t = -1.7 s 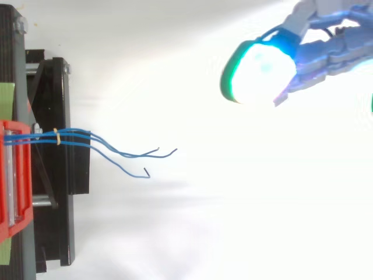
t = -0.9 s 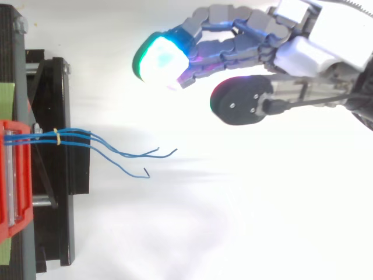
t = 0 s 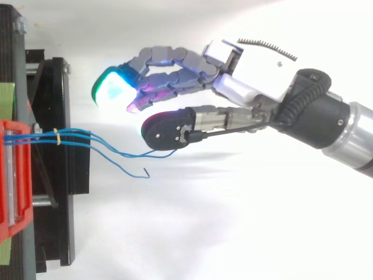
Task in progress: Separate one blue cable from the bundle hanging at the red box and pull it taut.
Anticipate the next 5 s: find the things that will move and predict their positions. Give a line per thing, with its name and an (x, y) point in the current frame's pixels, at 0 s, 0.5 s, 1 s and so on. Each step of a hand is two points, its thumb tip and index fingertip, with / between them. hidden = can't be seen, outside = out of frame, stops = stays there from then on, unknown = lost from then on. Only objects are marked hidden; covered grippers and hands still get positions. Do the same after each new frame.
blue cable: (93, 135) (93, 135) (93, 134) (93, 134) (93, 134) (93, 134) (93, 134) (95, 131) (95, 115) (94, 96) (97, 93)
blue cable bundle with yellow tie: (87, 142) (87, 142) (87, 142) (87, 142) (87, 142) (88, 142) (89, 143) (93, 143) (98, 131) (105, 117) (112, 113)
five-fingered robot hand: (145, 132)/(107, 102) (134, 145)/(95, 119) (123, 157)/(84, 135) (113, 168)/(73, 150) (111, 170)/(71, 156) (117, 168)/(85, 160) (117, 174)/(85, 168) (111, 167)/(75, 163) (114, 146)/(85, 149) (117, 124)/(99, 134) (113, 113)/(108, 134)

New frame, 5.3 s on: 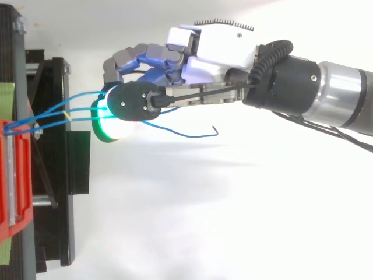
blue cable: (97, 92) (100, 95) (107, 98) (110, 90) (108, 82) (104, 74) (103, 74) (103, 76) (102, 72) (100, 68) (99, 69)
blue cable bundle with yellow tie: (113, 113) (115, 123) (123, 143) (134, 134) (108, 135) (98, 135) (97, 136) (96, 136) (95, 134) stops
five-fingered robot hand: (109, 101)/(111, 134) (109, 119)/(109, 135) (131, 145)/(122, 137) (131, 118)/(127, 129) (142, 140)/(128, 120) (135, 108)/(124, 114) (136, 89)/(122, 114) (137, 97)/(121, 113) (138, 100)/(123, 111) (136, 99)/(123, 108) (135, 97)/(124, 104)

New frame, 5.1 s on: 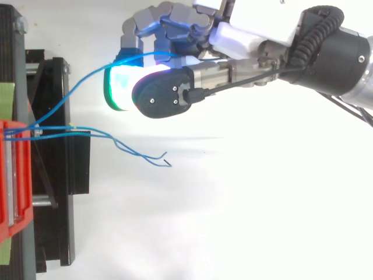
blue cable: (99, 69) (98, 66) (96, 64) (95, 55) (94, 47) (90, 53) (88, 58) (83, 52) (90, 59) (96, 65) (90, 52)
five-fingered robot hand: (135, 97)/(124, 103) (131, 94)/(123, 101) (131, 86)/(121, 96) (135, 76)/(124, 85) (139, 66)/(128, 74) (127, 79)/(115, 82) (122, 85)/(110, 84) (112, 68)/(101, 75) (117, 80)/(109, 86) (126, 91)/(120, 96) (135, 45)/(125, 59)

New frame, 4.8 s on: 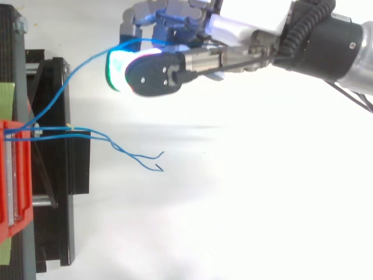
blue cable: (92, 58) (86, 42) (78, 36) (82, 37) (99, 48) (101, 55) (102, 65) (107, 80) (112, 94) (117, 106) (119, 108)
blue cable bundle with yellow tie: (91, 134) (91, 134) (92, 136) (92, 137) (92, 138) (91, 148) (87, 164) (86, 169) (86, 174) (85, 178) (84, 181)
five-fingered robot hand: (128, 75)/(122, 85) (145, 0)/(129, 20) (137, 7)/(127, 34) (143, 13)/(139, 44) (157, 20)/(161, 48) (152, 31)/(158, 53) (148, 40)/(150, 60) (153, 59)/(154, 76) (158, 77)/(159, 92) (162, 93)/(162, 105) (163, 98)/(164, 108)

